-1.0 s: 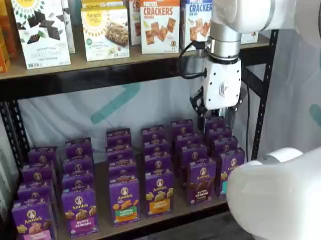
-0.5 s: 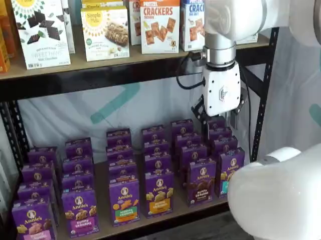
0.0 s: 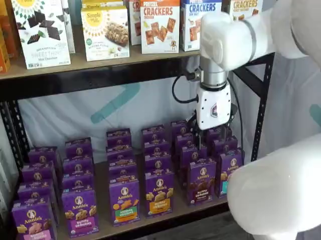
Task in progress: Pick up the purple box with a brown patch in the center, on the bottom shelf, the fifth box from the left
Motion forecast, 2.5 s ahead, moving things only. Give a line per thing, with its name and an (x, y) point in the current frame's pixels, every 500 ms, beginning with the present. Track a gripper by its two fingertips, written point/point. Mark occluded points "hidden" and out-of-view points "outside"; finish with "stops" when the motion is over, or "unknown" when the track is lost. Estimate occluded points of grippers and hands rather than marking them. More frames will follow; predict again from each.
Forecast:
white robot gripper with black fingers: (198, 149)/(224, 141) (190, 160)/(216, 155) (188, 170)/(211, 164) (189, 171)/(212, 165) (190, 170)/(212, 165) (191, 169)/(213, 164)

